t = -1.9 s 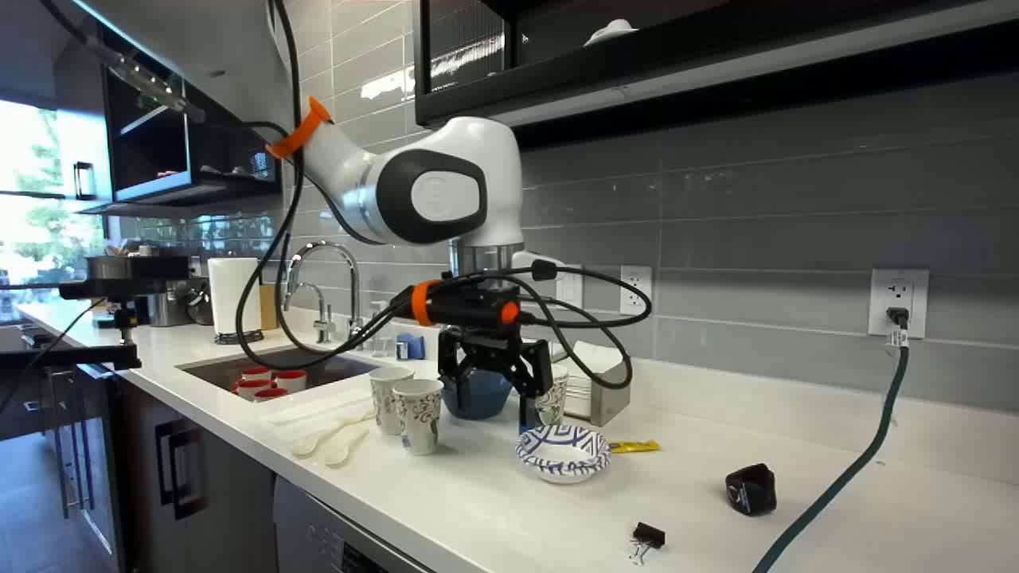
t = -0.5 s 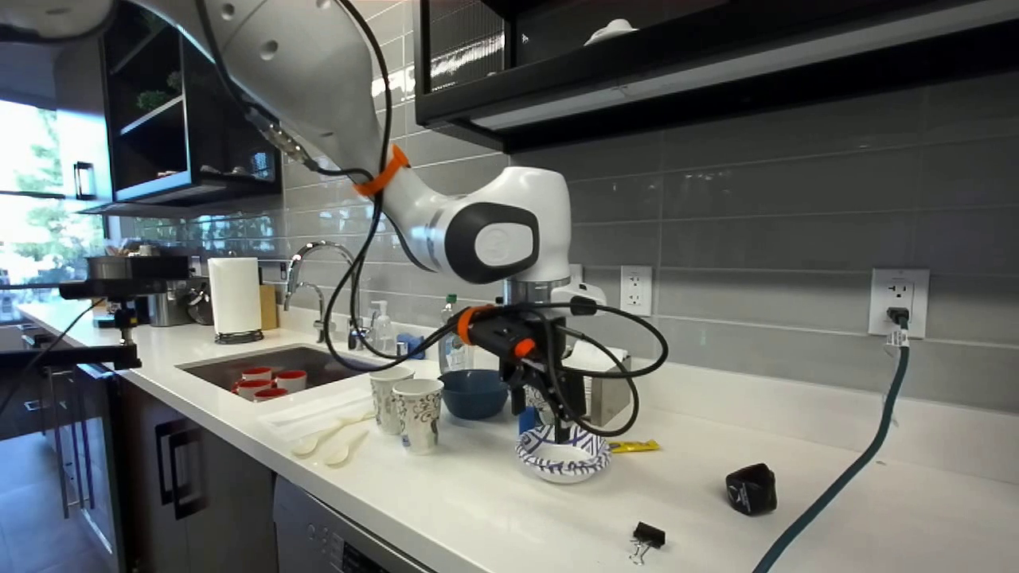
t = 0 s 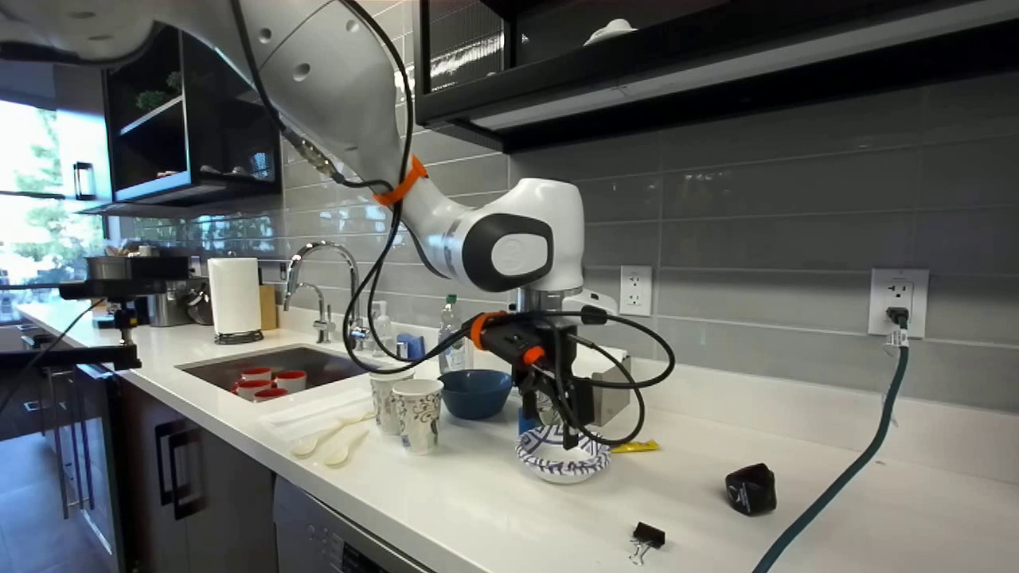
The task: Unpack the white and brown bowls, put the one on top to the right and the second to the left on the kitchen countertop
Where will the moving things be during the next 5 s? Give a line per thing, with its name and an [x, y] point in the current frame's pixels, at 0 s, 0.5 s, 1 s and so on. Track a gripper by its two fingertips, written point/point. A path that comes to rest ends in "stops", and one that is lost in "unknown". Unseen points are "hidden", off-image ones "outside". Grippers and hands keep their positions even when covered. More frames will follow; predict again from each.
white paper bowl with blue pattern: [562, 450] [562, 450] [562, 450] [562, 450] [562, 450] [562, 450] [552, 450] [541, 449] stops
white paper bowl with blue pattern: [562, 454] [562, 454] [562, 454] [562, 454] [562, 454] [562, 454] [552, 453] [541, 452] stops
white paper bowl with blue pattern: [562, 455] [562, 455] [562, 455] [562, 455] [562, 455] [562, 455] [552, 454] [541, 453] stops
gripper: [569, 446]/[532, 419] [572, 463]/[541, 431] [571, 467]/[546, 432] [572, 465]/[553, 439] [570, 465]/[562, 453] [574, 470]/[561, 451] [569, 463]/[569, 463] [570, 464]/[570, 463] [574, 467]/[562, 450] [564, 469]/[546, 444] [558, 462]/[553, 456]

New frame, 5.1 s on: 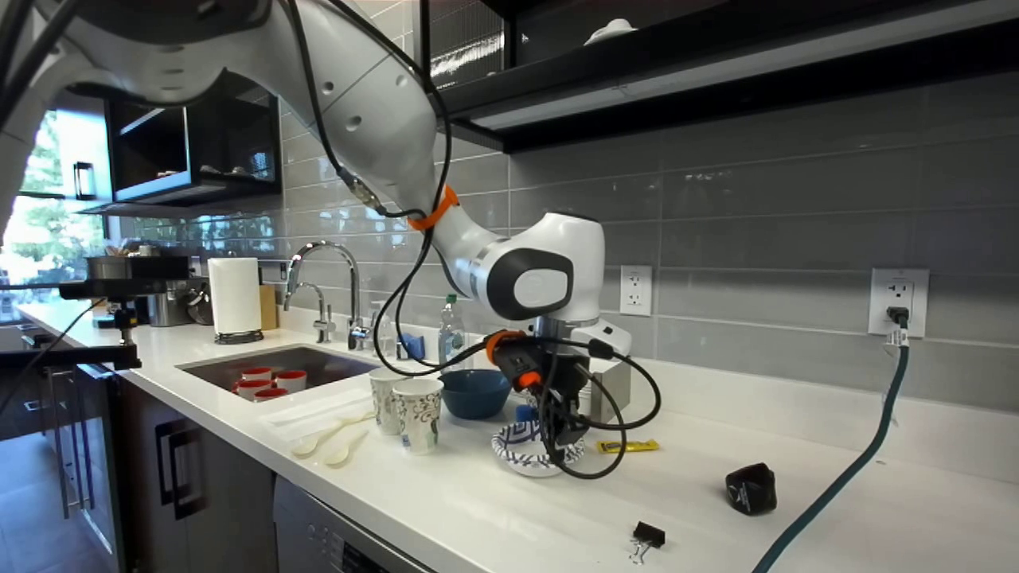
white paper bowl with blue pattern: [538, 446] [542, 444] [548, 436] [557, 419] [564, 423] [552, 466] [548, 505] [551, 511] [554, 516] stops
gripper: [556, 460]/[554, 457] [558, 455]/[558, 454] [561, 431]/[561, 430] [571, 403]/[570, 402] [585, 429]/[585, 428] [582, 485]/[582, 484] [572, 514]/[571, 512] [565, 540]/[563, 524] [602, 526]/[585, 472] [574, 468]/[542, 424] [552, 436]/[518, 406]

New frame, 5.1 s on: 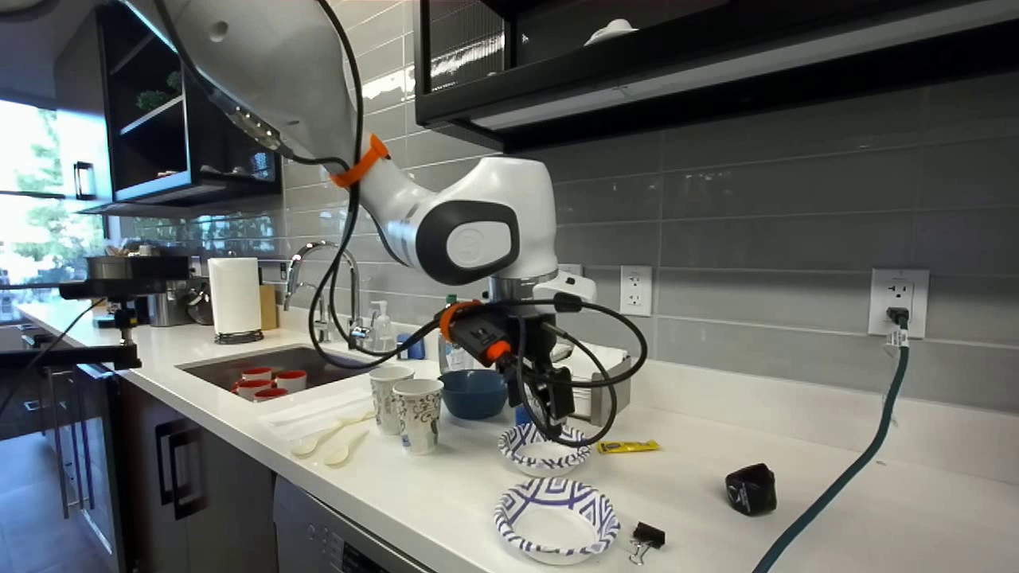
white paper bowl with blue pattern: [545, 449] [545, 449] [545, 449] [545, 449] [536, 447] [527, 445] [533, 442] [541, 439] [549, 429] [565, 412] [593, 395]
gripper: [552, 436]/[518, 407] [560, 444]/[525, 415] [550, 457]/[518, 426] [552, 461]/[523, 432] [549, 466]/[536, 451] [546, 458]/[544, 456] [551, 449]/[550, 448] [557, 432]/[556, 430] [561, 424]/[561, 423] [572, 410]/[572, 409] [605, 408]/[605, 406]

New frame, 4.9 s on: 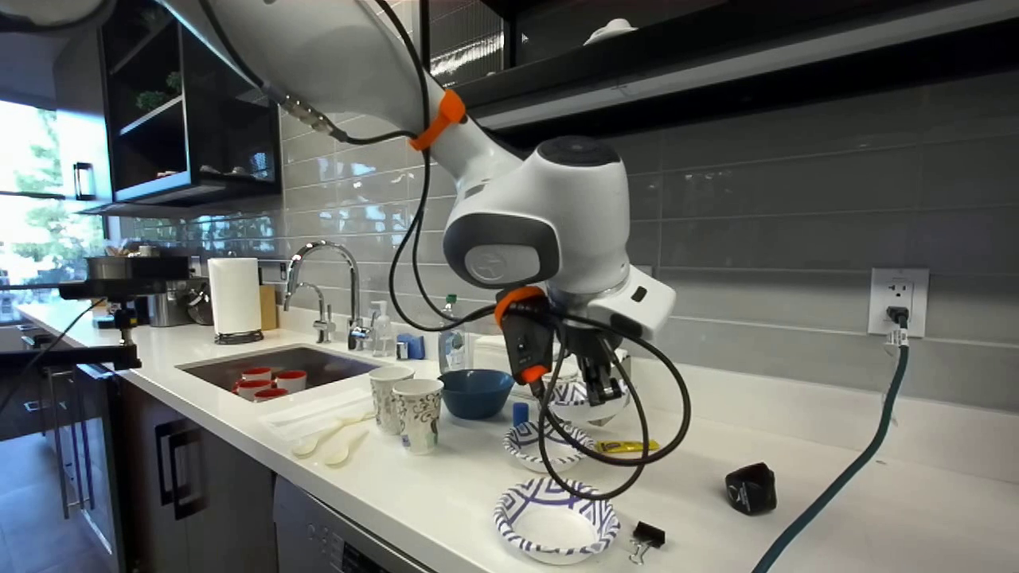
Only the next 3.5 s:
white paper bowl with blue pattern: [580, 398] [612, 410] [624, 449] [640, 475] stops
gripper: [596, 405]/[596, 404] [619, 424]/[618, 423] [628, 465]/[628, 464] [640, 487]/[639, 473] [652, 487]/[645, 439] [624, 484]/[594, 434] [610, 449]/[562, 423] [566, 386]/[520, 371]

